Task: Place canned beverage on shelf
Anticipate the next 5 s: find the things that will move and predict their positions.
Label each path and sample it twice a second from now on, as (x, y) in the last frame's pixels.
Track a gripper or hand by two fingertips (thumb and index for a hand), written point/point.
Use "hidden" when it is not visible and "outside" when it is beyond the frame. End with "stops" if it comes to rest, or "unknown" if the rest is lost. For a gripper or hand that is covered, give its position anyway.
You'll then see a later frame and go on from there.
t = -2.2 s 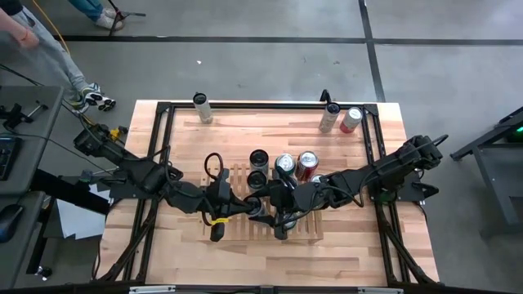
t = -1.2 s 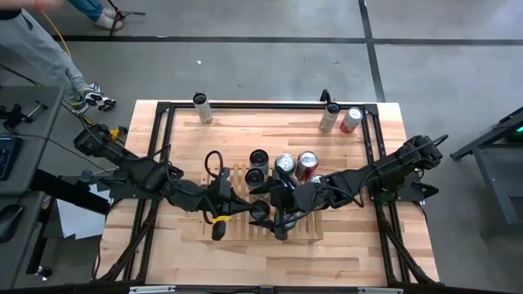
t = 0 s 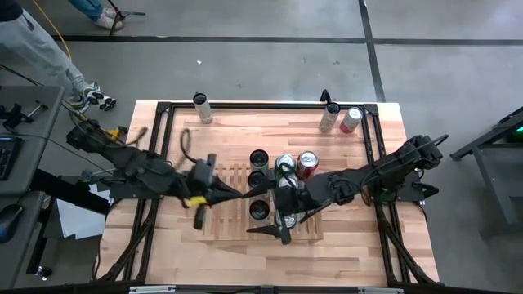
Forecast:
tall white can with black lid: (203, 109) (203, 109) (203, 109) (203, 109) (203, 109) (203, 109) (203, 109) (203, 109) (203, 97) (226, 56) (254, 59)
human hand: outside outside outside (62, 7)/(56, 17) (57, 12)/(52, 23) (52, 20)/(47, 29) (46, 27)/(43, 36) (47, 27)/(44, 36) (45, 27)/(42, 36) outside outside
robot's left gripper: (242, 195)/(242, 195) (210, 141)/(210, 141) (211, 106)/(211, 107) (203, 72)/(210, 75) (193, 85)/(209, 86) (189, 94)/(206, 94) (192, 101)/(208, 101) (193, 101)/(209, 101) (196, 95)/(207, 95) (209, 54)/(216, 52) (235, 57)/(239, 50)
robot's right gripper: (246, 230)/(241, 199) (261, 204)/(255, 168) (258, 161)/(269, 130) (281, 101)/(299, 81) (285, 98)/(299, 84) (285, 97)/(299, 86) (286, 98)/(299, 87) (285, 99)/(299, 87) (285, 99)/(299, 86) (269, 103)/(280, 83) (265, 87)/(281, 66)

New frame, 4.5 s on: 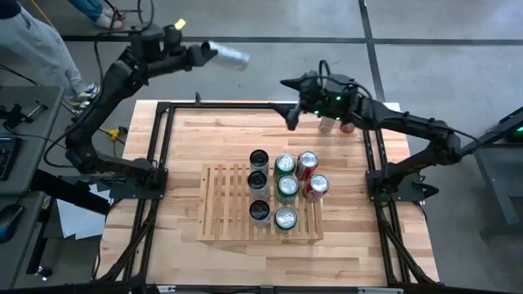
tall white can with black lid: (226, 56) (254, 59) (271, 65) (273, 67) (274, 70) (278, 68) (258, 75) (245, 84) (242, 88) (242, 90) (226, 83)
robot's left gripper: (209, 54)/(216, 52) (235, 57)/(239, 50) (253, 64)/(256, 57) (256, 68)/(259, 61) (256, 68)/(259, 61) (235, 41)/(241, 40) (220, 62)/(225, 77) (230, 67)/(228, 86) (244, 73)/(240, 93) (242, 69)/(240, 83) (227, 60)/(228, 71)
robot's right gripper: (269, 103)/(280, 83) (265, 87)/(281, 66) (268, 79)/(281, 62) (271, 75)/(283, 59) (273, 73)/(281, 63) (281, 69)/(292, 59) (255, 84)/(260, 74) (243, 92)/(244, 82) (240, 99)/(241, 88) (240, 99)/(241, 89) (245, 97)/(247, 80)

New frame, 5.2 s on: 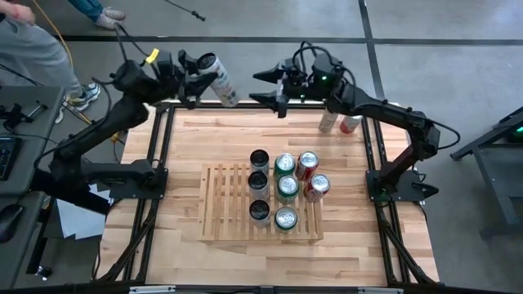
tall white can with black lid: (218, 80) (192, 108) (197, 135) (220, 156) (220, 160) (224, 160) (236, 162) (241, 163) stops
human hand: (33, 14)/(33, 23) (47, 24)/(47, 35) (50, 20)/(51, 31) (28, 17)/(26, 26) (24, 12)/(21, 21) (32, 9)/(29, 18) (34, 5)/(31, 12) (31, 2)/(28, 7) outside outside outside
robot's left gripper: (216, 60)/(217, 71) (188, 91)/(187, 105) (205, 115)/(203, 127) (224, 136)/(224, 149) (227, 144)/(228, 158) (227, 146)/(228, 158) (239, 148)/(241, 161) (246, 150)/(248, 164) (244, 150)/(246, 166) stops
robot's right gripper: (250, 94)/(253, 76) (276, 88)/(282, 73) (302, 115)/(307, 96) (313, 132)/(315, 110) (319, 136)/(325, 124) (314, 128)/(317, 116) (303, 138)/(306, 125) stops

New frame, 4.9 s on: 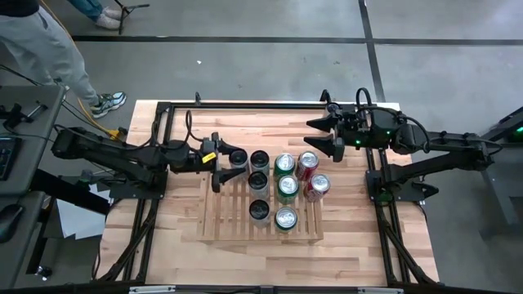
tall white can with black lid: (329, 118) (329, 118) (329, 118) (329, 118) (329, 118) (329, 118) (320, 117) (295, 115) (271, 114) (255, 112) (252, 112)
robot's left gripper: (245, 151)/(246, 169) (245, 148)/(246, 171) (230, 137)/(228, 164) (208, 123)/(204, 148) (205, 108)/(213, 128) (196, 100)/(210, 112) (193, 97)/(209, 111) (188, 94)/(207, 110) (196, 85)/(213, 107) (234, 97)/(238, 122) (248, 103)/(249, 127)
robot's right gripper: (303, 139)/(305, 124) (303, 139)/(305, 124) (303, 139)/(305, 124) (306, 118)/(316, 110) (331, 108)/(349, 113) (323, 105)/(341, 105) (320, 113)/(338, 113) (319, 106)/(329, 104) (288, 86)/(295, 79) (260, 119)/(263, 108) (259, 115)/(261, 103)

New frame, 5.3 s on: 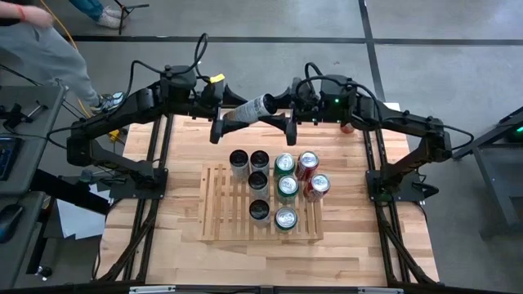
tall white can with black lid: (250, 111) (237, 98) (223, 86) (218, 90) (219, 112) (226, 123) (232, 126) (235, 127) (238, 128) (246, 132) (233, 153)
human hand: (53, 18)/(50, 26) (57, 9)/(54, 15) (61, 1)/(57, 4) (51, 10)/(48, 17) (69, 27)/(68, 36) (86, 22)/(83, 31) (90, 19)/(87, 28) (91, 23)/(88, 31) (92, 26)/(89, 35) stops
robot's left gripper: (249, 103)/(249, 124) (246, 105)/(246, 119) (220, 83)/(224, 97) (224, 83)/(225, 95) (225, 116)/(214, 125) (236, 126)/(226, 133) (236, 124)/(225, 132) (239, 127)/(229, 135) (239, 126)/(229, 134) (225, 92)/(214, 104) (217, 86)/(209, 103)
robot's right gripper: (259, 117)/(262, 104) (259, 115)/(261, 102) (265, 100)/(271, 81) (258, 99)/(263, 80) (247, 118)/(240, 98) (240, 121)/(232, 102) (238, 125)/(230, 104) (236, 126)/(229, 108) (235, 122)/(231, 110) (253, 122)/(246, 108) (235, 150)/(230, 135)

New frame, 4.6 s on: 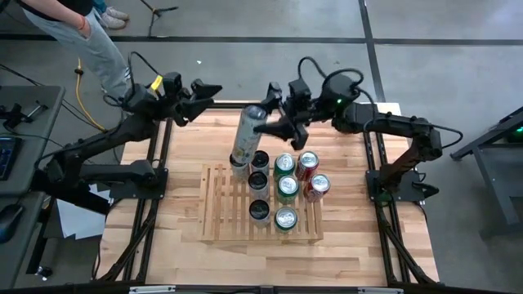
tall white can with black lid: (248, 133) (230, 158) (230, 178) (227, 185) (223, 184) (218, 178) (217, 177) (216, 176) (209, 170) (210, 179) (217, 191)
robot's left gripper: (223, 89)/(214, 101) (216, 86)/(208, 103) (217, 96)/(205, 114) (210, 135)/(201, 154) (199, 159)/(199, 186) (205, 165)/(204, 192) (221, 161)/(218, 188) (230, 170)/(228, 188) (223, 161)/(222, 177) (218, 174)/(214, 187) (233, 187)/(232, 201)
robot's right gripper: (254, 127)/(247, 112) (228, 156)/(224, 140) (223, 179)/(221, 161) (223, 194)/(221, 176) (216, 186)/(215, 167) (213, 177)/(213, 159) (212, 178)/(213, 160) (212, 177)/(212, 159) (216, 178)/(217, 149) (234, 166)/(237, 137) (234, 159)/(242, 132)

